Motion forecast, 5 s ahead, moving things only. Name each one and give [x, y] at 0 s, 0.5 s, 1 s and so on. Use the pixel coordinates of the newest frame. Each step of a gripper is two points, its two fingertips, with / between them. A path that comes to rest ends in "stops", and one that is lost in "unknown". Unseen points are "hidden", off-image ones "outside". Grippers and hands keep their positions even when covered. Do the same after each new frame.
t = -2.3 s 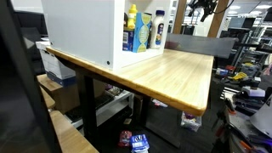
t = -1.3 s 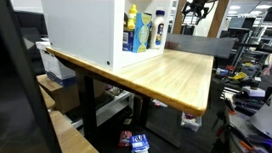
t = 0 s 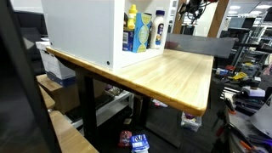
gripper: [191, 24]/[180, 21] [186, 32]/[176, 29] [187, 39]/[177, 37] [188, 42]/[177, 40] [187, 44]/[177, 41] [187, 44]/[177, 41] [186, 44]/[176, 41] stops

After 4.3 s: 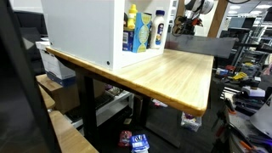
gripper: [186, 44]/[176, 41] [185, 45]/[176, 42] [184, 44]/[175, 41] [183, 45]/[173, 42] [183, 46]/[172, 44] [184, 42]/[173, 40] [183, 42]/[173, 40] [180, 46]/[172, 45] [180, 48]/[173, 47] [178, 48]/[173, 48] [177, 47]/[174, 47]

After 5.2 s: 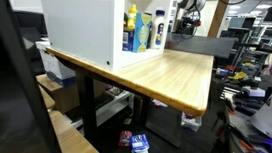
red bowl: [168, 45] [167, 43] [170, 37] [173, 31] [178, 22] [181, 14] hidden hidden hidden hidden hidden
gripper: [177, 46]/[175, 46] [176, 44]/[175, 43] [176, 41]/[176, 41] [180, 33]/[180, 33] [187, 25]/[186, 25] [191, 14]/[190, 14] [193, 1]/[192, 0] outside outside outside outside

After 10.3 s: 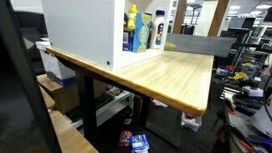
gripper: outside outside outside outside outside outside outside outside outside outside [258, 14]/[249, 12]

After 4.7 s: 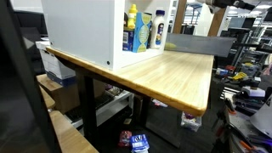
gripper: [254, 8]/[244, 6] [261, 18]/[253, 16] [262, 23]/[255, 21] [261, 26]/[255, 24] [264, 28]/[258, 25] [269, 29]/[263, 27] outside/[265, 29] [253, 33]/[244, 33] [230, 27]/[221, 27] [213, 20]/[204, 20] [201, 15]/[193, 13]

